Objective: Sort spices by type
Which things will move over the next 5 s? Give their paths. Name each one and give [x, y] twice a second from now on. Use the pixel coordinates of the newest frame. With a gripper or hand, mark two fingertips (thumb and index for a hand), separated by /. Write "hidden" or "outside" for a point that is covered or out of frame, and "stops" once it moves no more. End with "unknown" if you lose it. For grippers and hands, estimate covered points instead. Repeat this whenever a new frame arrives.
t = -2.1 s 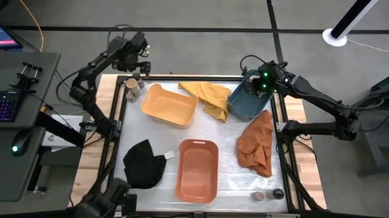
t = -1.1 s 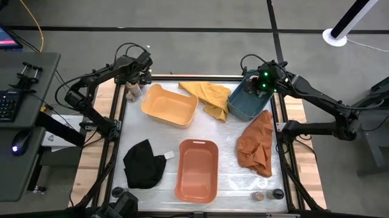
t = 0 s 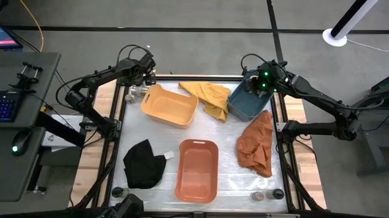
yellow plastic bin: [170, 106] [172, 107] [173, 108] [175, 109] stops
human hand: outside outside [119, 217]/[111, 206] [120, 217]/[112, 205] [122, 216]/[115, 203] [123, 216]/[118, 201] [124, 215]/[120, 202] [125, 213]/[123, 202] [125, 211]/[124, 199] [122, 208]/[120, 196] [122, 200]/[118, 192]
robot's left gripper: [132, 84]/[144, 83] [141, 83]/[150, 90] [142, 88]/[145, 98] [142, 89]/[144, 100] [143, 88]/[144, 99] [146, 81]/[147, 92] [145, 84]/[141, 94] [145, 90]/[140, 99] [147, 91]/[142, 100] [146, 84]/[141, 94] [144, 80]/[140, 91]

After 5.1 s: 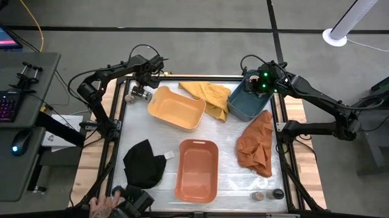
tall spice grinder with wooden cap: [141, 94] [141, 94] [141, 94] [141, 94] [141, 94] [141, 94] [141, 95] [149, 88] [172, 69] [189, 52] [195, 39]
human hand: [123, 199]/[118, 191] [123, 206]/[120, 193] [125, 208]/[123, 194] [126, 208]/[125, 195] [126, 206]/[125, 194] [126, 206]/[126, 195] [124, 208]/[124, 197] [123, 209]/[123, 199] outside outside outside
robot's left gripper: [143, 79]/[139, 90] [143, 78]/[138, 88] [149, 85]/[145, 95] [147, 86]/[143, 95] [148, 88]/[143, 97] [148, 91]/[143, 100] [147, 94]/[144, 101] [149, 81]/[147, 88] [173, 46]/[175, 53] [180, 27]/[178, 33] [190, 30]/[187, 35]
robot's right gripper: [247, 85]/[247, 85] [247, 85]/[247, 85] [247, 85]/[247, 85] [247, 86]/[247, 86] [247, 86]/[247, 86] [247, 88]/[247, 88] [248, 88]/[248, 88] [247, 87]/[247, 87] [235, 71]/[235, 71] [232, 67]/[231, 62] [222, 49]/[218, 47]

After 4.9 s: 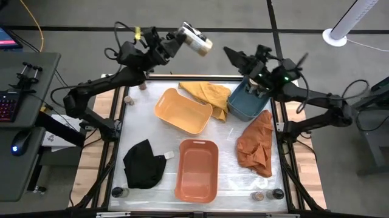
tall spice grinder with wooden cap: [196, 39] [194, 38] [195, 41] [210, 37] [225, 34] hidden [251, 91] [252, 93] stops
robot's left gripper: [189, 30]/[186, 34] [187, 28]/[183, 33] [189, 31]/[185, 37] [192, 35]/[188, 40] [195, 42]/[186, 47] [187, 85]/[190, 92] [181, 75]/[182, 86] [156, 77]/[158, 87] [152, 78]/[154, 89] [153, 75]/[156, 85] [152, 72]/[157, 81]
robot's right gripper: [230, 50]/[224, 48] [203, 51]/[201, 50] [202, 49]/[199, 47] [201, 48]/[199, 48] [223, 38]/[222, 35] [250, 85]/[261, 82] [247, 95]/[257, 90] [250, 94]/[260, 92] [248, 96]/[258, 96] [248, 94]/[262, 93] [248, 89]/[261, 88]

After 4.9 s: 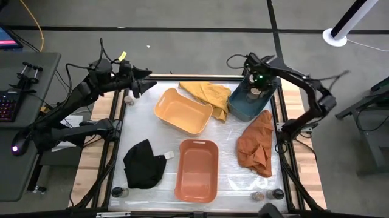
red spice jar with black cap: hidden [140, 82] [141, 82] [141, 82] [142, 82] [162, 69] [176, 101] stops
robot's left gripper: [152, 72]/[157, 81] [151, 74]/[161, 77] [132, 71]/[146, 74] [133, 79]/[146, 80] [138, 78]/[143, 79] [154, 66]/[159, 68] [171, 94]/[174, 99] [170, 95]/[173, 101] [171, 91]/[175, 101] [174, 80]/[177, 90] [177, 85]/[178, 95]
robot's right gripper: [248, 92]/[261, 91] [240, 71]/[249, 72] [227, 77]/[236, 77] [227, 78]/[235, 77] [227, 78]/[236, 76] [227, 77]/[236, 76] [227, 78]/[235, 78] [220, 91]/[228, 89] [219, 95]/[227, 92] [233, 147]/[242, 142] [269, 196]/[283, 188]

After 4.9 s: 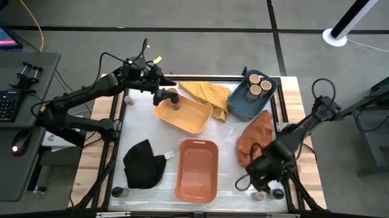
green spice jar with black cap: [275, 194] [275, 194] [275, 195] [275, 196] [268, 188] [234, 149] [208, 119] [200, 112] [196, 111] [186, 99] [181, 92]
robot's left gripper: [176, 85]/[178, 94] [177, 84]/[178, 93] [177, 84]/[178, 93] [177, 84]/[178, 93] [176, 82]/[178, 91] [176, 81]/[177, 92] [192, 97]/[190, 111] [199, 106]/[198, 119] [198, 110]/[197, 116] [180, 99]/[181, 103] [182, 95]/[183, 98]
robot's right gripper: [268, 194]/[282, 186] [274, 199]/[286, 189] [275, 199]/[286, 189] [273, 203]/[283, 193] [278, 202]/[284, 195] [246, 177]/[252, 174] [213, 124]/[218, 123] [201, 118]/[206, 117] [200, 118]/[205, 116] [198, 103]/[208, 100] [178, 90]/[187, 90]

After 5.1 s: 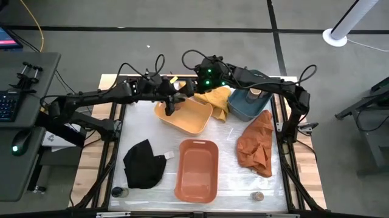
green spice jar with black cap: [181, 93] [182, 93] [194, 90] [185, 104] stops
robot's left gripper: [182, 94]/[184, 98] [183, 93]/[184, 98] [164, 85]/[168, 97] [157, 80]/[162, 87] [153, 79]/[158, 85] [153, 79]/[158, 85] [146, 87]/[155, 88] [126, 90]/[135, 93] [130, 103]/[130, 103] [122, 95]/[122, 95] [122, 98]/[122, 98]
robot's right gripper: [178, 92]/[187, 92] [182, 92]/[187, 92] [193, 89]/[199, 88] [187, 102]/[192, 98] [184, 106]/[189, 100] [181, 106]/[189, 98] [187, 93]/[196, 85] [200, 90]/[208, 80] [204, 89]/[211, 79] [209, 85]/[215, 77] [216, 82]/[216, 82]

